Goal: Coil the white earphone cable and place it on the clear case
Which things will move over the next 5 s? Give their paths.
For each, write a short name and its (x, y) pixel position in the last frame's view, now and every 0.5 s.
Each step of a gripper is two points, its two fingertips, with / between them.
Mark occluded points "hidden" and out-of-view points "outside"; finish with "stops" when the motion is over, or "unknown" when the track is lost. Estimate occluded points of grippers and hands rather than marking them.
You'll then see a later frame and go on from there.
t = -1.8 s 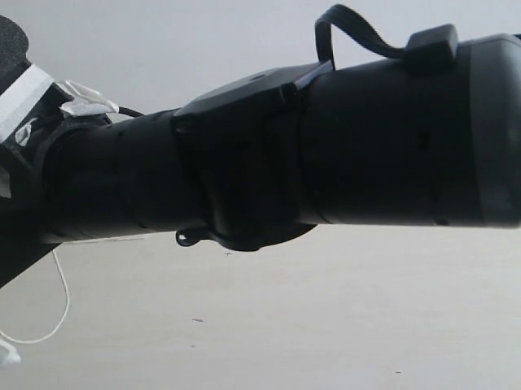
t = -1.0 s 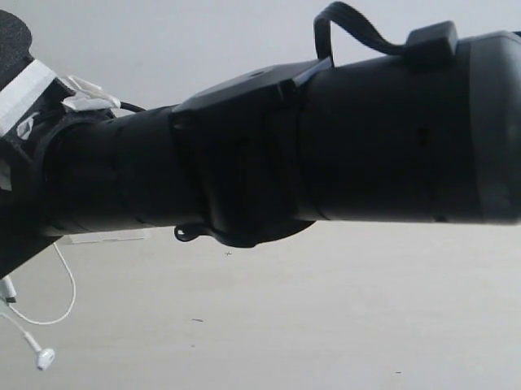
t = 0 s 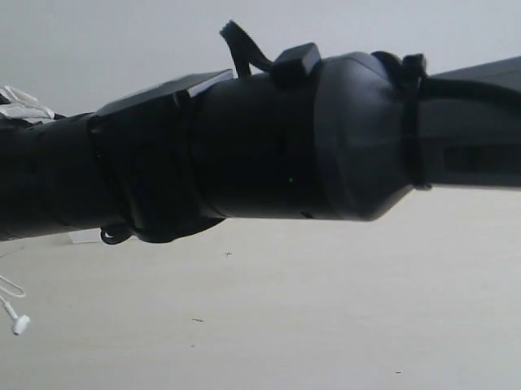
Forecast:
white earphone cable: (5, 297) (20, 288) (18, 288) (16, 288) hidden hidden (12, 301) hidden (4, 288) (3, 288) hidden

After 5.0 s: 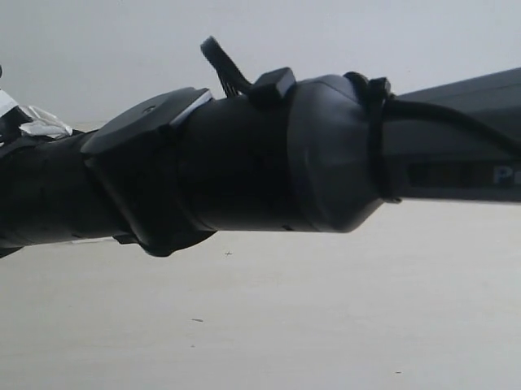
white earphone cable: hidden (5, 297) (1, 288) (3, 291) (5, 292) hidden hidden hidden hidden (12, 215) (15, 221)

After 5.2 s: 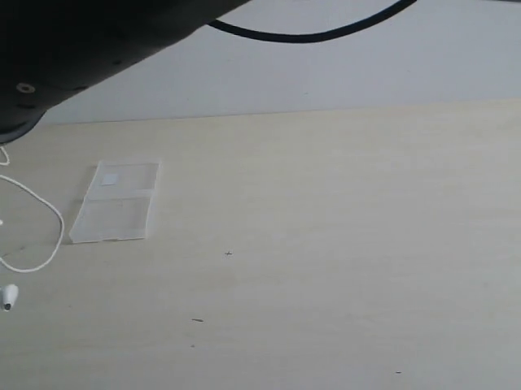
white earphone cable: (16, 223) (97, 208) (107, 153) (98, 167) (95, 181) (114, 195) (122, 206) (121, 210) (119, 213) (117, 213) (113, 209)
robot's right gripper: outside (34, 154)/(36, 153) (57, 102)/(58, 102) (53, 112)/(54, 112) (68, 142)/(69, 142) (87, 163)/(88, 162) (97, 183)/(98, 182) (101, 189)/(102, 189) (87, 196)/(117, 185) (95, 207)/(143, 185) (119, 214)/(167, 190)

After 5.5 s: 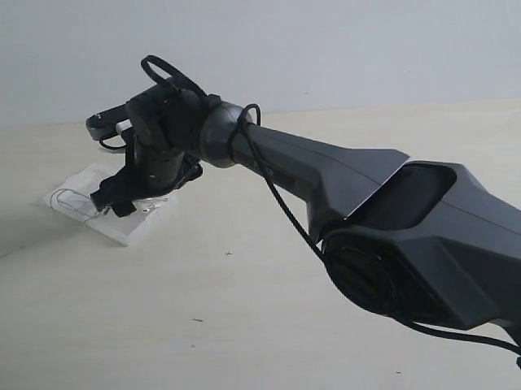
white earphone cable: (110, 206) (108, 214) (106, 222) stops
robot's left gripper: outside outside outside outside outside outside outside outside outside outside/(18, 250) (57, 247)/(75, 274)
robot's right gripper: (125, 209)/(174, 185) (132, 222)/(183, 197) (121, 185)/(155, 174) (7, 157)/(7, 157) outside outside outside (218, 85)/(219, 84) (447, 263)/(448, 263) (462, 278)/(462, 278) (465, 300)/(466, 300)

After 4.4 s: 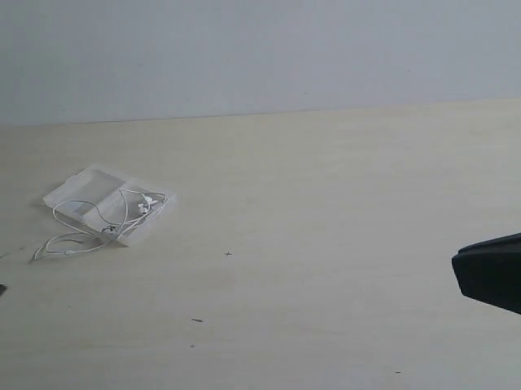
white earphone cable: (105, 223) (105, 223) (105, 223) (105, 223) (111, 217) (117, 202) (121, 202) (122, 206) (121, 210) (120, 205) (114, 198)
robot's left gripper: outside (48, 253)/(65, 282) (42, 242)/(59, 268) (56, 256)/(62, 267) (64, 233)/(65, 234) (73, 173)/(74, 174) (81, 193)/(82, 194) (86, 194)/(88, 199) (71, 185)/(83, 213) (69, 153)/(92, 192) (68, 129)/(92, 168)
robot's right gripper: (461, 275)/(461, 274) (465, 297)/(466, 297) (465, 302)/(466, 302) (465, 302)/(466, 302) (465, 302)/(465, 302) (457, 301)/(457, 300) (456, 302)/(456, 302) (455, 302)/(456, 302) (454, 300)/(454, 300) stops

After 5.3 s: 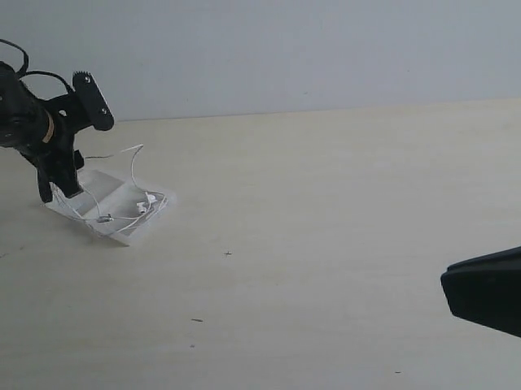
white earphone cable: (112, 198) (116, 204) (116, 207) (109, 213) (107, 217) stops
robot's left gripper: (59, 141)/(77, 172) (67, 165)/(84, 189) (70, 173)/(93, 202) (78, 179)/(102, 206) (63, 150)/(97, 176) (95, 90)/(105, 91) (62, 162)/(63, 162) outside outside outside outside
robot's right gripper: (450, 295)/(451, 294) (446, 287)/(446, 287) (446, 287)/(446, 287) (445, 285)/(445, 285) (445, 280)/(446, 280) stops

